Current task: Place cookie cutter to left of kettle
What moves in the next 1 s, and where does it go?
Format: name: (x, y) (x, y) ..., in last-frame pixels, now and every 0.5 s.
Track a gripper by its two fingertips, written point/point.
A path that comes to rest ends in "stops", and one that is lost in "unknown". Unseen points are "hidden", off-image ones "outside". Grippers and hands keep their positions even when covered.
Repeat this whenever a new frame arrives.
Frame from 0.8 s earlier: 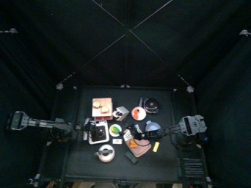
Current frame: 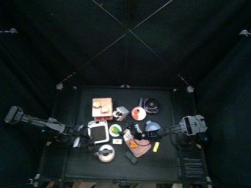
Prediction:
dark cookie cutter: (91, 146) (89, 151) (90, 153)
robot's left gripper: (93, 139)/(91, 145) (91, 145)/(89, 151) (92, 147)/(90, 153)
robot's right gripper: (118, 132)/(124, 127) (121, 134)/(126, 127) (126, 132)/(130, 125)

